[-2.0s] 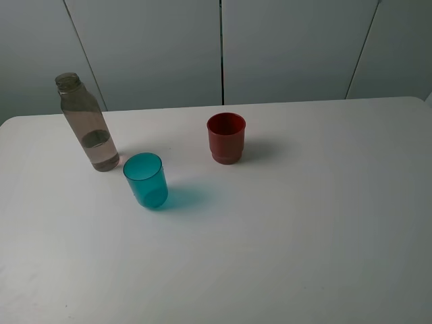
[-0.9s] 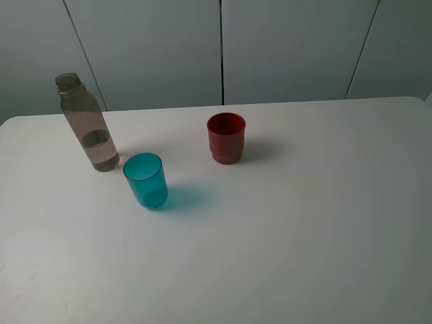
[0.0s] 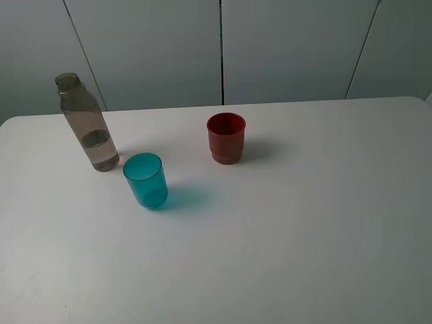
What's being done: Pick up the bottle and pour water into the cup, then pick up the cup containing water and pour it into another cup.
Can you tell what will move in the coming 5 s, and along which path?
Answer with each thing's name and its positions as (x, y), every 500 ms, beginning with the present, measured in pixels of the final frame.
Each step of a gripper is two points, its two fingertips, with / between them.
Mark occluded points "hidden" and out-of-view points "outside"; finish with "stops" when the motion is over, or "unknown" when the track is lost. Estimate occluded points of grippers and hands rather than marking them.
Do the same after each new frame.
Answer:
black robot gripper: outside outside outside outside outside (20, 166)/(0, 155) (30, 168)/(6, 157) (48, 172)/(17, 159) (65, 176)/(28, 162) (70, 169)/(34, 156) (72, 160)/(37, 146)

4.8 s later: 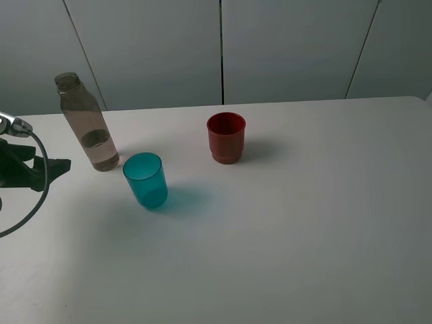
black robot gripper: (71, 163)/(36, 149) (74, 154)/(40, 140) (77, 148)/(44, 133) (84, 145)/(53, 130) (96, 141)/(67, 127) (102, 138)/(73, 125) (107, 132)/(79, 117) (117, 132)/(91, 119) (118, 131)/(92, 118) (119, 130)/(94, 118) (119, 129)/(97, 118)

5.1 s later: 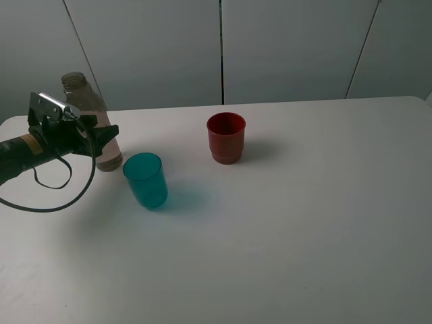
smoky transparent bottle: (92, 123) (91, 113) (95, 112) (98, 108) (102, 108) (104, 111) (107, 114) (109, 116) (109, 121) (106, 120) (106, 123)
black robot gripper: (119, 128)/(97, 118) (117, 121)/(95, 108) (119, 124)/(99, 107) (119, 125)/(102, 101) (120, 129)/(106, 96) (119, 131)/(110, 96) (118, 133)/(114, 97) (117, 135)/(118, 97) (116, 140)/(119, 103) (111, 138)/(116, 102) (108, 141)/(117, 105)

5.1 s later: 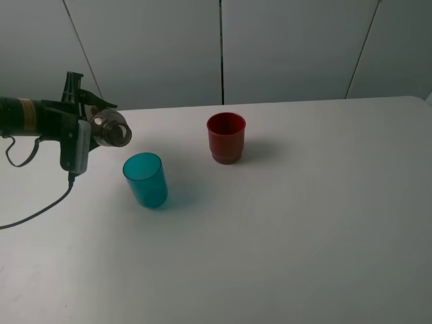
smoky transparent bottle: (106, 124) (108, 121) (111, 119) (113, 117) (114, 116) (114, 114) (112, 111) (111, 108) (109, 106) (110, 104) (110, 103)
black robot gripper: (107, 142)/(117, 106) (108, 139)/(120, 103) (109, 135)/(123, 100) (110, 132)/(126, 98) (111, 129)/(128, 97) (112, 126)/(129, 95) (112, 121)/(128, 93) (113, 116)/(126, 90) (114, 113)/(124, 88) (117, 111)/(128, 86) (117, 111)/(128, 85)

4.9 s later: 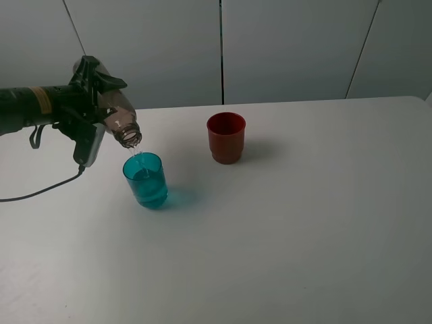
smoky transparent bottle: (109, 103) (112, 101) (117, 101) (124, 101) (126, 100) (126, 99) (126, 97) (128, 97) (118, 88) (110, 81) (105, 75)
black robot gripper: (117, 111)/(128, 85) (121, 111)/(131, 84) (125, 113)/(137, 85) (131, 111)/(146, 86) (132, 110)/(149, 86) (133, 109)/(149, 85) (134, 107)/(147, 82) (131, 108)/(140, 75) (135, 107)/(123, 73) (134, 97)/(113, 74) (132, 87)/(109, 72)

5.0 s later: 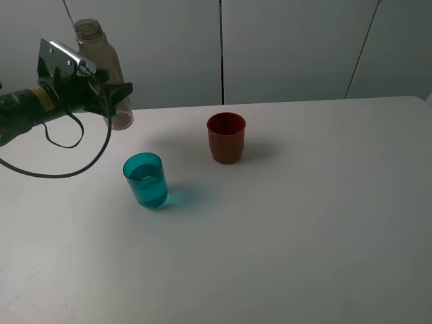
smoky transparent bottle: (105, 75) (91, 89) (90, 95) (93, 99) (95, 103) (96, 104) (98, 107) (101, 110) (105, 110) stops
black robot gripper: (132, 86)/(109, 72) (119, 97)/(95, 86) (118, 101)/(94, 92) (120, 104)/(96, 96) (121, 107)/(98, 99) (122, 108)/(99, 100) (123, 109)/(100, 101) (126, 111)/(101, 102) (129, 114)/(105, 103) (129, 117)/(104, 104) (126, 119)/(101, 105)

